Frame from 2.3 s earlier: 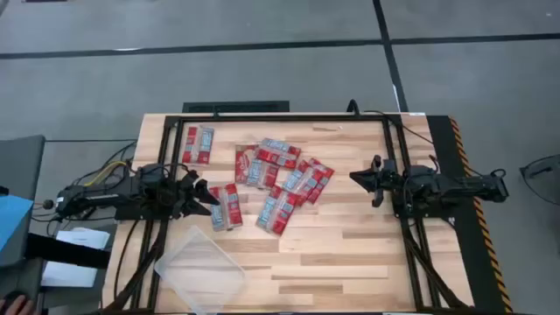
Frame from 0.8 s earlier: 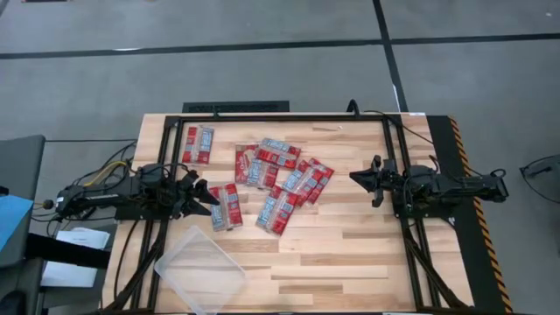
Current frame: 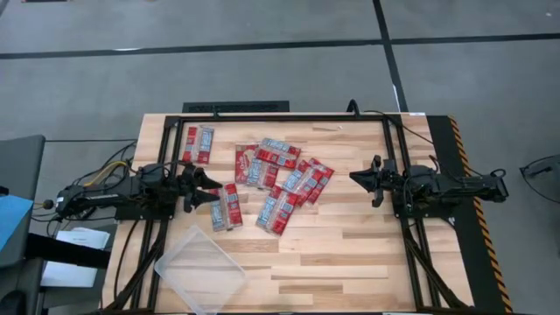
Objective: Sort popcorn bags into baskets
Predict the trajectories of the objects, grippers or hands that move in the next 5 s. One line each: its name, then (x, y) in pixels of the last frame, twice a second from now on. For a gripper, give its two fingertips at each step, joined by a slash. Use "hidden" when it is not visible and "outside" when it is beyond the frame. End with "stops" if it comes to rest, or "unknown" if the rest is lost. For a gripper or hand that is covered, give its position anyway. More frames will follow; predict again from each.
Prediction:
robot's left gripper: (222, 185)/(219, 196) (219, 168)/(221, 178) (216, 158)/(216, 162) (204, 142)/(198, 144) (204, 140)/(197, 138) (213, 146)/(224, 145) (198, 142)/(215, 146) (186, 140)/(203, 144) (187, 137)/(203, 139) (204, 145)/(207, 145) (217, 148)/(217, 148)
robot's right gripper: (349, 177)/(349, 174) (349, 176)/(349, 174) (350, 170)/(350, 168) (351, 168)/(351, 167) (354, 161)/(354, 160) (358, 155)/(357, 155) (355, 158)/(355, 157) (355, 159)/(355, 157) (354, 160)/(355, 158) (354, 161)/(354, 159) (353, 150)/(353, 150)

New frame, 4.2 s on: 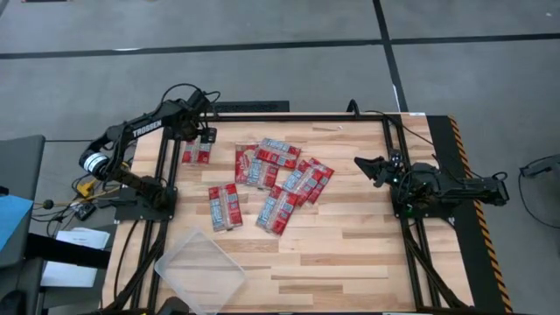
red popcorn bag: (199, 145) (199, 145) (199, 145) (198, 145) (198, 146) (198, 146) (198, 146) (198, 146) (222, 159) (235, 165) (235, 165)
robot's left gripper: (190, 139)/(203, 140) (211, 149)/(211, 149) (212, 141)/(212, 141) (192, 131)/(192, 131) (191, 132)/(191, 132) (181, 142)/(181, 142) (197, 137)/(197, 137) (197, 152)/(197, 152) (222, 168)/(222, 168) (248, 165)/(248, 165) (208, 162)/(220, 164)
robot's right gripper: (354, 160)/(354, 158) (353, 162)/(353, 161) (335, 144)/(335, 144) (248, 148)/(248, 147) (209, 152)/(209, 151) (220, 165)/(220, 165) (261, 126)/(261, 126) (325, 94)/(325, 93) (329, 106)/(329, 105) (319, 116)/(322, 112) (320, 119)/(327, 108)

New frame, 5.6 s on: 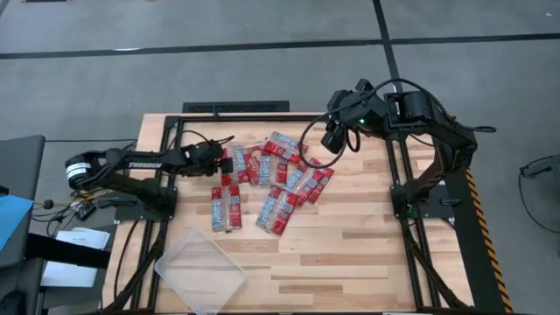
red popcorn bag: (235, 165) (239, 164) (241, 164) (234, 174) (221, 209) (210, 259) (206, 276) (209, 275) (213, 276) stops
robot's left gripper: (215, 168)/(229, 167) (227, 168)/(235, 168) (235, 167)/(235, 167) (229, 160)/(229, 160) (215, 196)/(215, 196) (209, 252)/(209, 252) (205, 265)/(205, 265) (208, 262)/(209, 262) (210, 266)/(216, 269) (209, 262)/(209, 262) (203, 260)/(203, 260)
robot's right gripper: (322, 118)/(332, 104) (317, 129)/(326, 116) (312, 131)/(318, 122) (322, 123)/(327, 116) (324, 121)/(328, 115) (324, 120)/(328, 113) (325, 117)/(329, 110) (324, 117)/(328, 110) (324, 117)/(328, 111) (325, 118)/(329, 111) (320, 127)/(323, 119)

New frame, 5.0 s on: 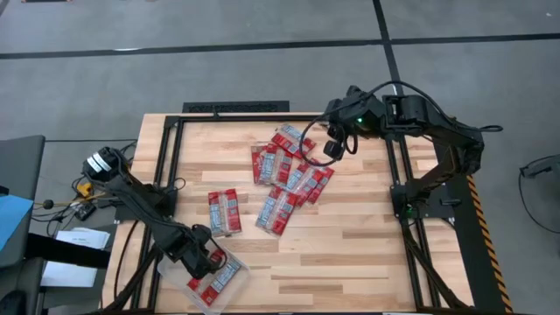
red popcorn bag: (293, 141) (293, 141) (293, 141) (293, 141) (293, 141) (293, 141) (293, 141) (293, 142) (287, 150) (276, 153) (271, 160)
red popcorn bag: (277, 165) (277, 165) (277, 165) (277, 165) (277, 165) (277, 165) (277, 165) (277, 165) (269, 174) stops
red popcorn bag: (301, 183) (301, 183) (301, 183) (301, 183) (301, 183) (301, 183) (301, 183) (301, 183) (300, 185) (301, 191) (303, 197)
red popcorn bag: (277, 211) (277, 211) (277, 211) (277, 211) (277, 211) (277, 211) (277, 211) (277, 211) (276, 215) (276, 221) (276, 226)
robot's left gripper: (203, 260)/(203, 260) (210, 272)/(210, 272) (218, 254)/(219, 254) (211, 190)/(222, 189) (209, 184)/(223, 184) (209, 179)/(223, 177) (209, 176)/(223, 174) (209, 174)/(222, 172) (208, 172)/(222, 171) (215, 158)/(229, 159) (231, 152)/(241, 152)
robot's right gripper: (320, 127)/(323, 119) (309, 136)/(311, 129) (309, 138)/(311, 130) (308, 137)/(314, 123) (295, 140)/(301, 129) (307, 138)/(314, 130) (305, 143)/(311, 135) (304, 151)/(309, 143) (302, 158)/(302, 158) (296, 154)/(296, 154) (293, 167)/(293, 167)

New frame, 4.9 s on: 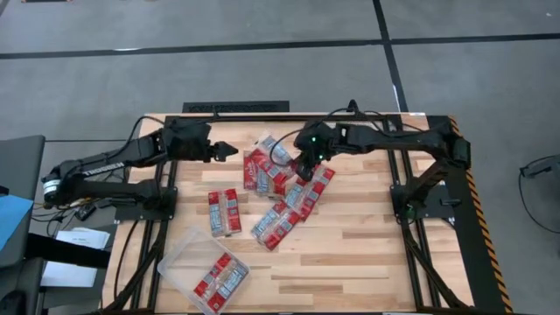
red popcorn bag: (271, 157) (268, 171) (264, 178) (260, 186) (236, 206) (199, 235) (185, 248) (188, 257) (192, 261) (195, 261) (197, 262)
robot's left gripper: (227, 149)/(238, 150) (249, 156)/(258, 157) (260, 169)/(266, 169) (263, 169)/(264, 169) (219, 212)/(219, 212) (186, 236)/(186, 237) (186, 241)/(185, 243) (187, 244)/(186, 249) (182, 242)/(182, 250) (191, 238)/(191, 247) (210, 214)/(211, 225)
robot's right gripper: (294, 164)/(294, 164) (292, 175)/(292, 175) (291, 173)/(291, 173) (291, 173)/(292, 171) (300, 162)/(302, 155) stops

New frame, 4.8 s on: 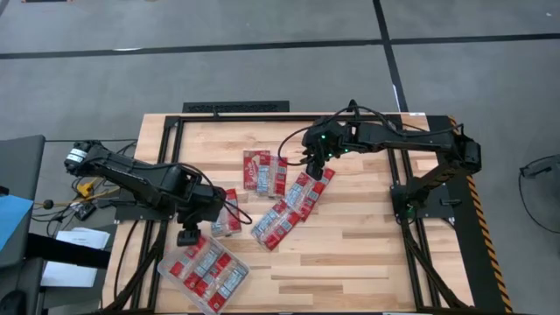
robot's left gripper: (196, 234)/(196, 244) (219, 190)/(224, 198) (216, 181)/(222, 192) (219, 186)/(222, 198) (218, 192)/(218, 194) (222, 187)/(222, 187) (225, 182)/(225, 182) (223, 191)/(223, 191) (226, 185)/(226, 186) (211, 193)/(221, 201) (215, 200)/(229, 203)
robot's right gripper: (300, 162)/(303, 154) (301, 162)/(305, 154) (299, 170)/(303, 160) (298, 177)/(302, 167) (296, 175)/(300, 165) (297, 169)/(301, 161) (299, 168)/(302, 160) (297, 168)/(300, 160) (283, 174)/(285, 164) (283, 185)/(286, 174) (283, 186)/(285, 175)

